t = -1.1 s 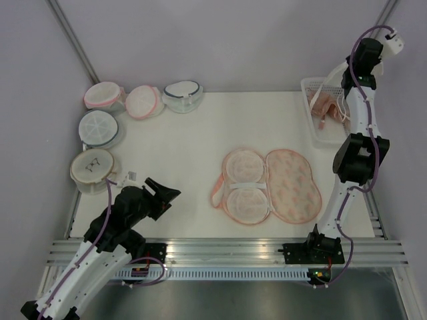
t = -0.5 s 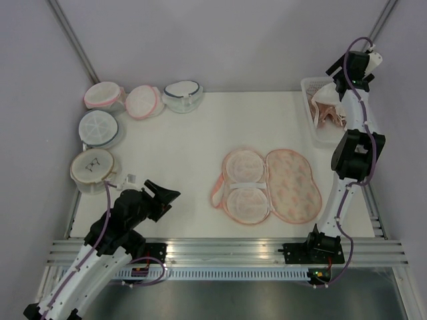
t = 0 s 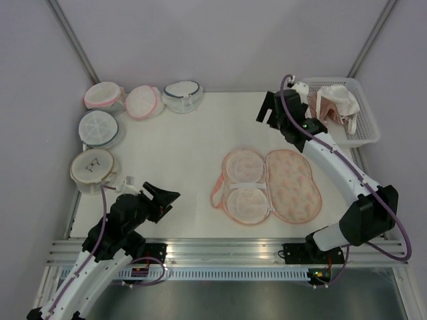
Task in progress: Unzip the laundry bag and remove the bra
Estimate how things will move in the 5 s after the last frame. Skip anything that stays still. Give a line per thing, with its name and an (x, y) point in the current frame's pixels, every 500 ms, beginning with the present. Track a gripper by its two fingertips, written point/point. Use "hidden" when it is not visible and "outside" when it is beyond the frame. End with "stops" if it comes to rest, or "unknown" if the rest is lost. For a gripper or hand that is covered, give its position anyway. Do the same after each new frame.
pink patterned laundry bag: (268, 186) (268, 186) (268, 186) (268, 186) (268, 186) (268, 186) (268, 186) (267, 183) (239, 186) (235, 188) (234, 189)
robot's right gripper: (264, 112)/(286, 120) (299, 162)/(317, 176) (299, 177)/(313, 191) (310, 173)/(324, 188) (311, 170)/(324, 185) (310, 177)/(323, 190) (310, 182)/(316, 186) (309, 173)/(309, 173) (245, 163)/(245, 163) (216, 189)/(229, 190) (241, 171)/(253, 172)

